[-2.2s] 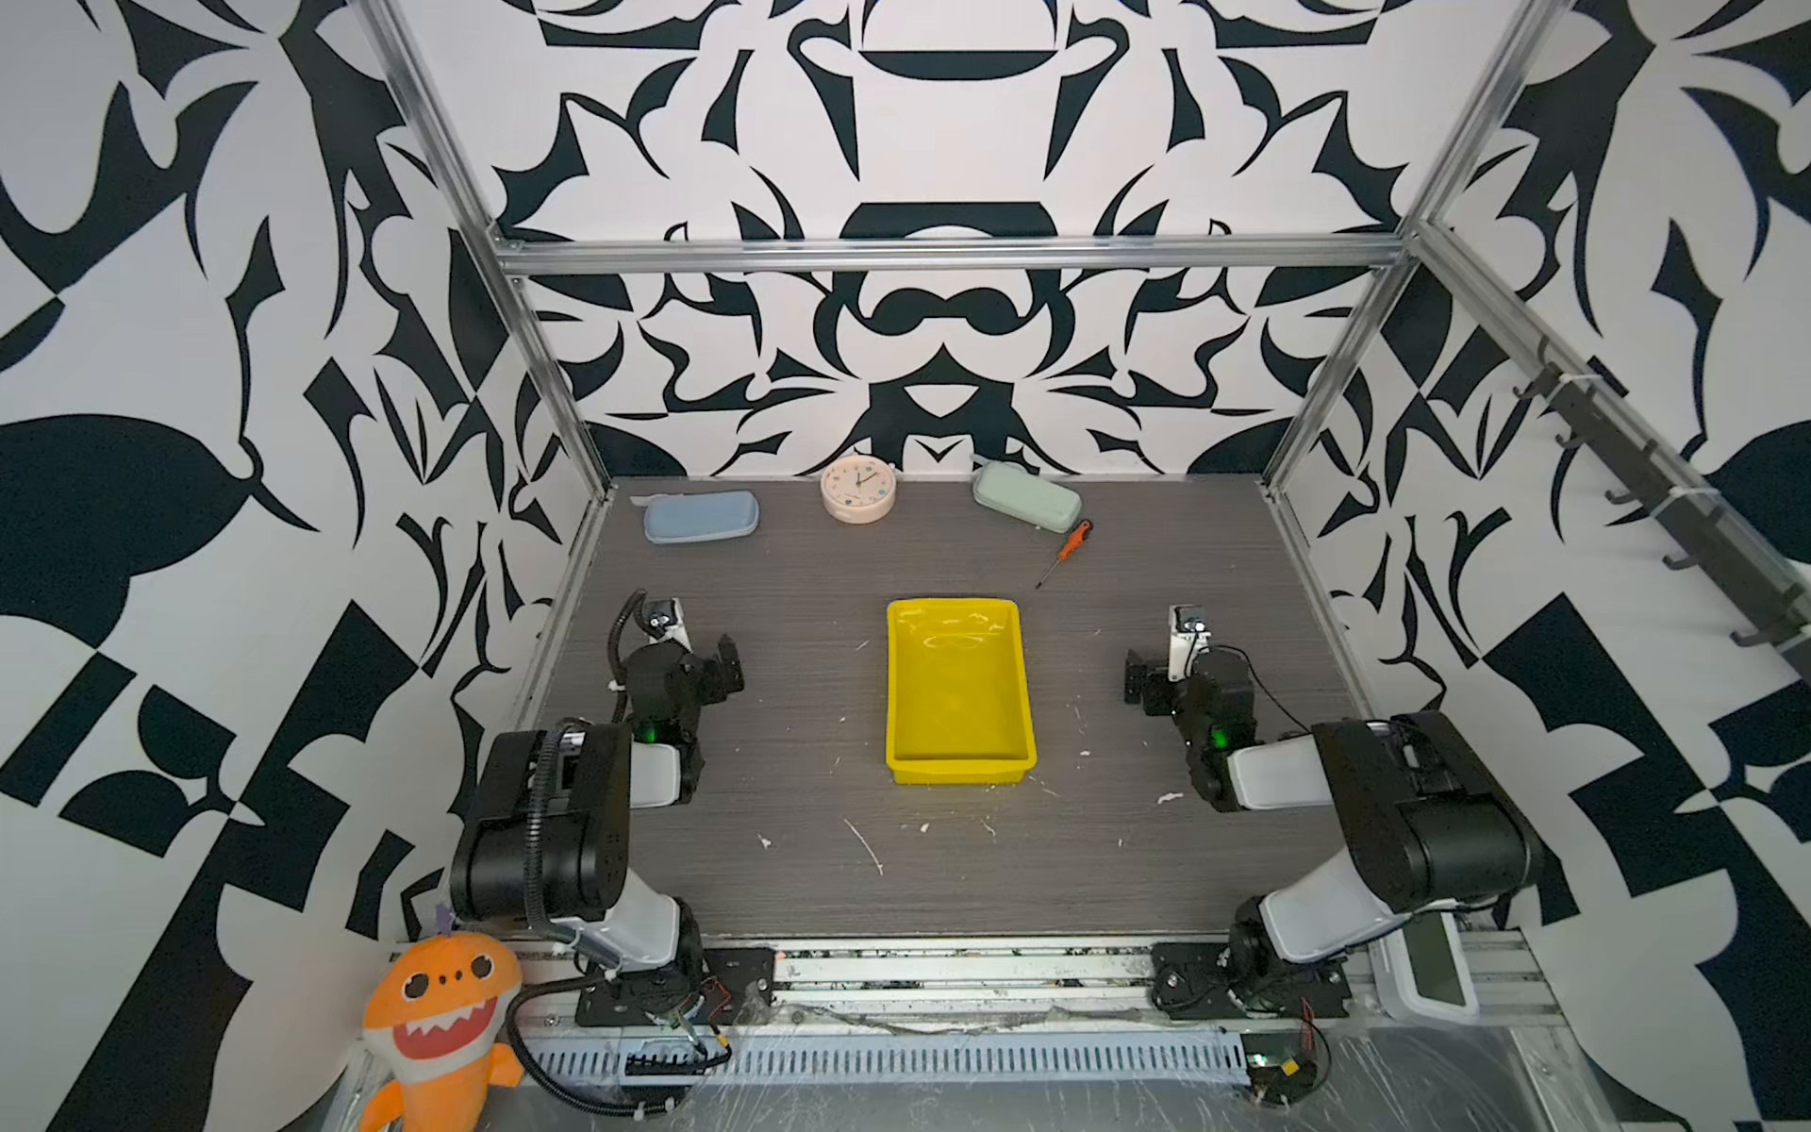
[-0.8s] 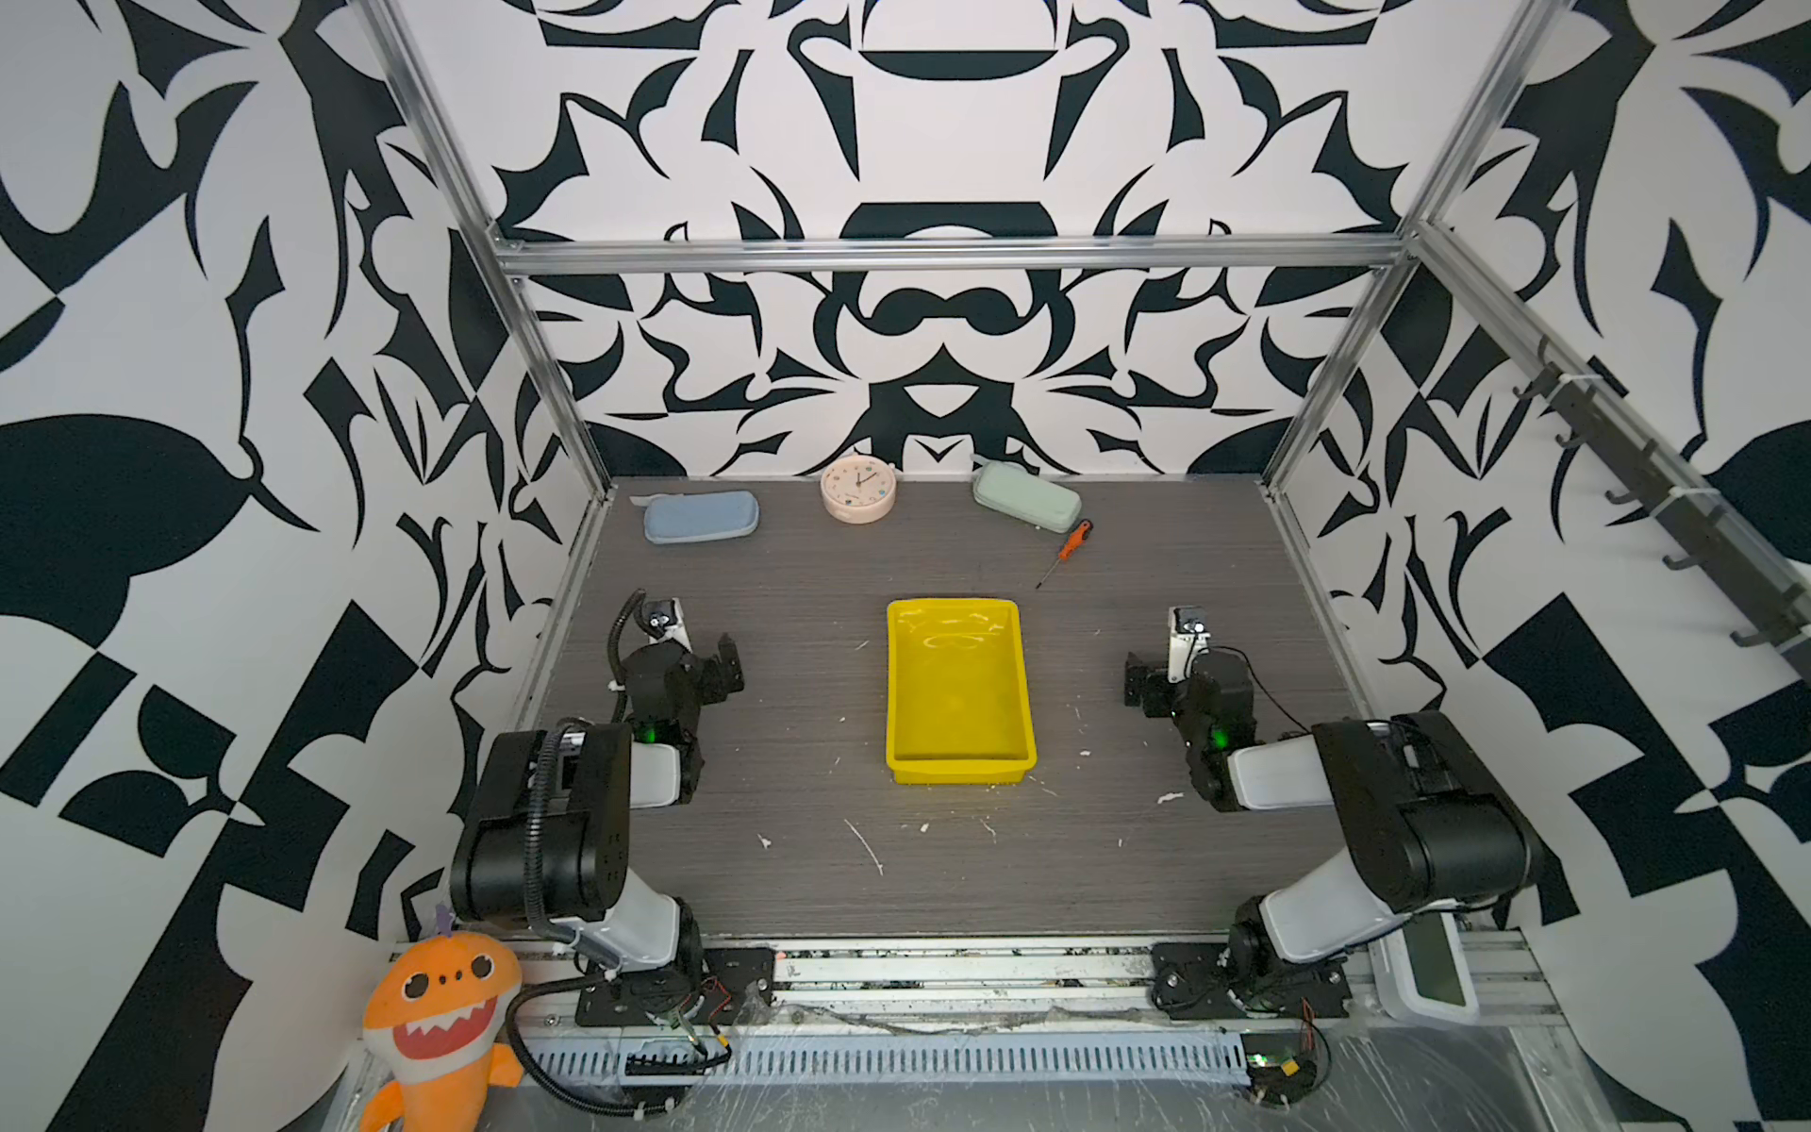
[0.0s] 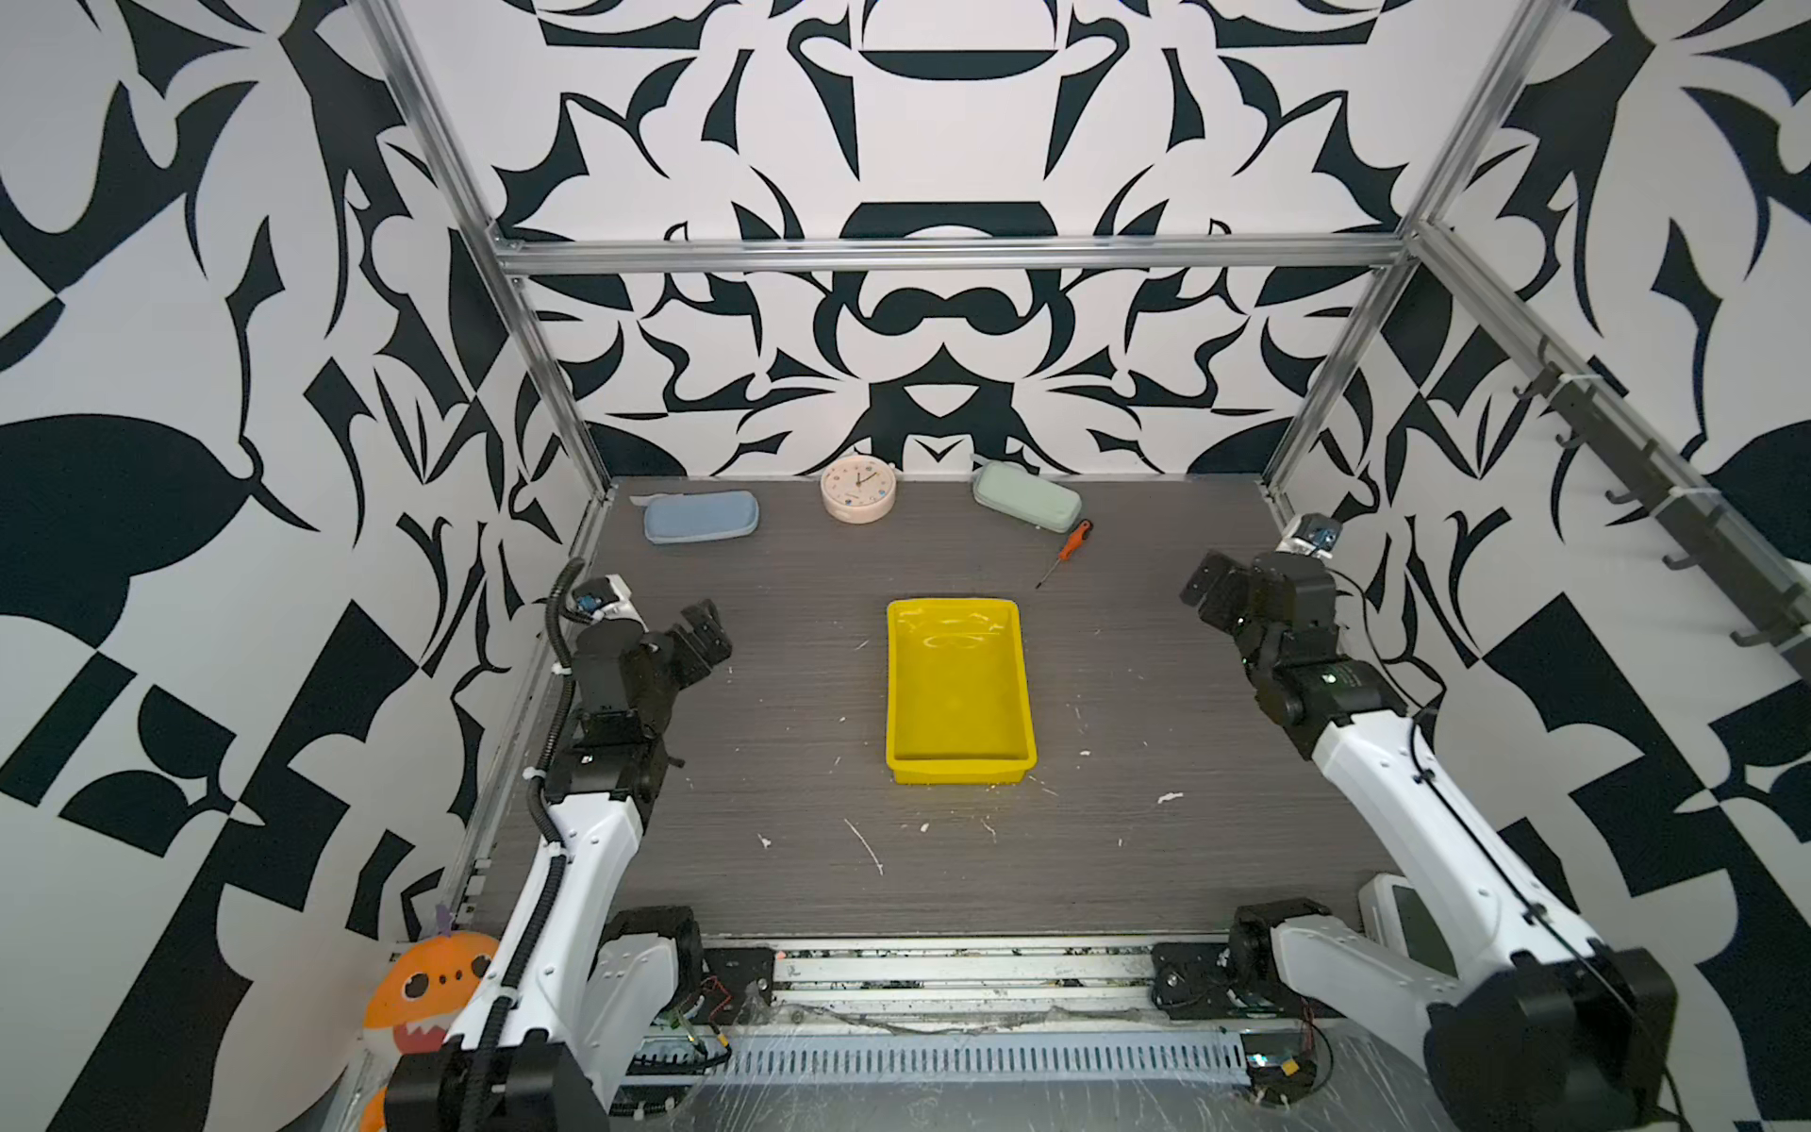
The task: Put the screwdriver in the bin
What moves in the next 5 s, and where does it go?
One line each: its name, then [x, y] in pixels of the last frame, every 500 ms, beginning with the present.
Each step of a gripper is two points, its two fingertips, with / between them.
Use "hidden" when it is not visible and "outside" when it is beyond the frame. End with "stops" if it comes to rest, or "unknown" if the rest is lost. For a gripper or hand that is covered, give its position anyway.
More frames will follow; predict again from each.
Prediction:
orange-handled screwdriver: [1067, 549] [1067, 549] [1067, 549] [1067, 549] [1067, 549] [1066, 549] [1064, 549] [1079, 554] [1097, 584] [1041, 643] [978, 690]
left gripper: [668, 606]/[710, 603] [674, 662]/[710, 668] [680, 672]/[714, 682] [683, 673]/[717, 683] [685, 667]/[719, 676] [684, 665]/[718, 673] [682, 662]/[716, 671] [682, 662]/[716, 671] [684, 662]/[718, 671] [704, 662]/[740, 669] [773, 636]/[813, 637]
right gripper: [1205, 558]/[1245, 560] [1155, 583]/[1188, 574] [1088, 547]/[1120, 558] [1065, 531]/[1093, 549] [1068, 530]/[1094, 547] [1065, 535]/[1088, 552] [1067, 538]/[1084, 552] [1081, 541]/[1098, 555] [1096, 565]/[1116, 577] [1038, 620]/[1058, 629] [974, 667]/[994, 675]

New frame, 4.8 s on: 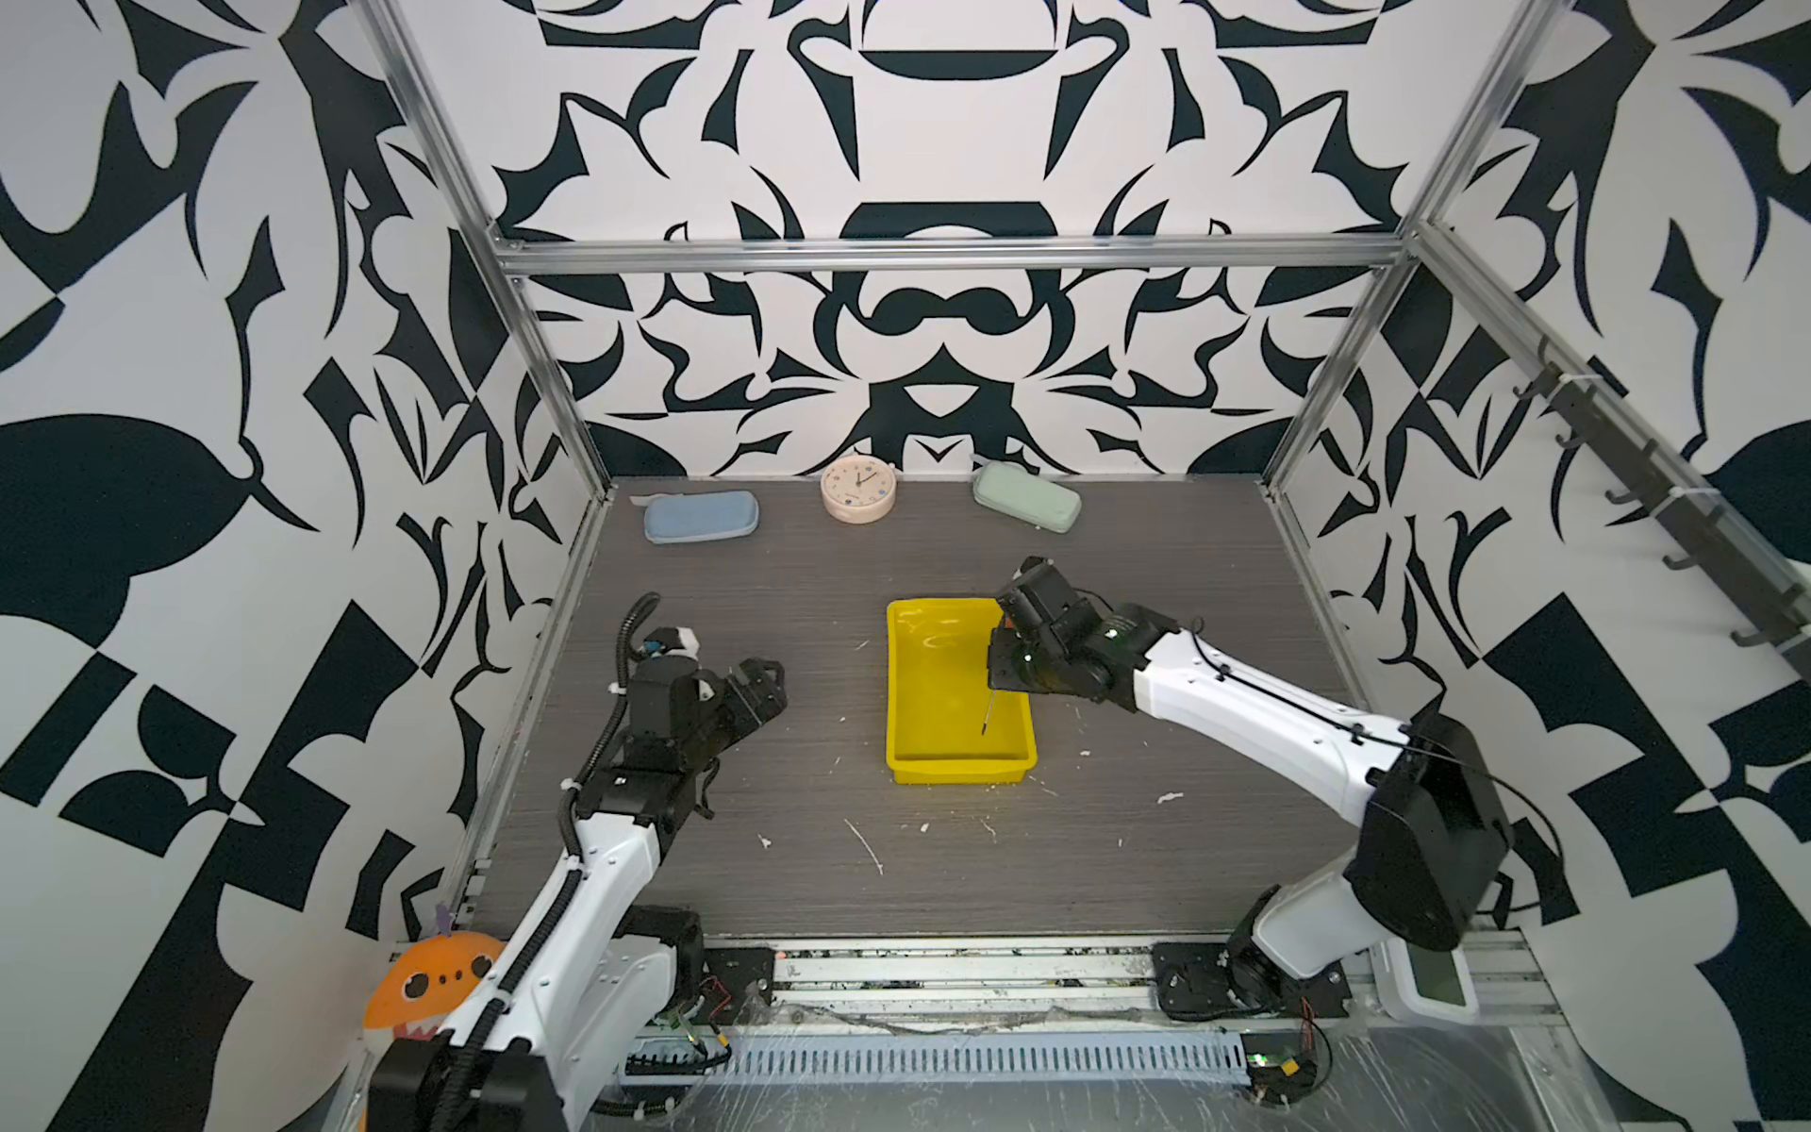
orange-handled screwdriver: [1007, 682] [945, 699] stops
left gripper: [736, 662]/[775, 665] [815, 606]/[855, 606] [826, 614]/[863, 617] [821, 608]/[860, 611] [821, 603]/[860, 606] [814, 605]/[856, 608] [788, 607]/[832, 607] [727, 619]/[782, 618] [688, 638]/[747, 642] [678, 634]/[734, 631] [674, 634]/[727, 631]
right gripper: [1005, 659]/[1024, 668] [940, 676]/[959, 682] [934, 679]/[968, 685] [996, 634]/[1033, 645] [1071, 646]/[1118, 640] [1141, 662]/[1198, 660] [1147, 648]/[1206, 648] stops

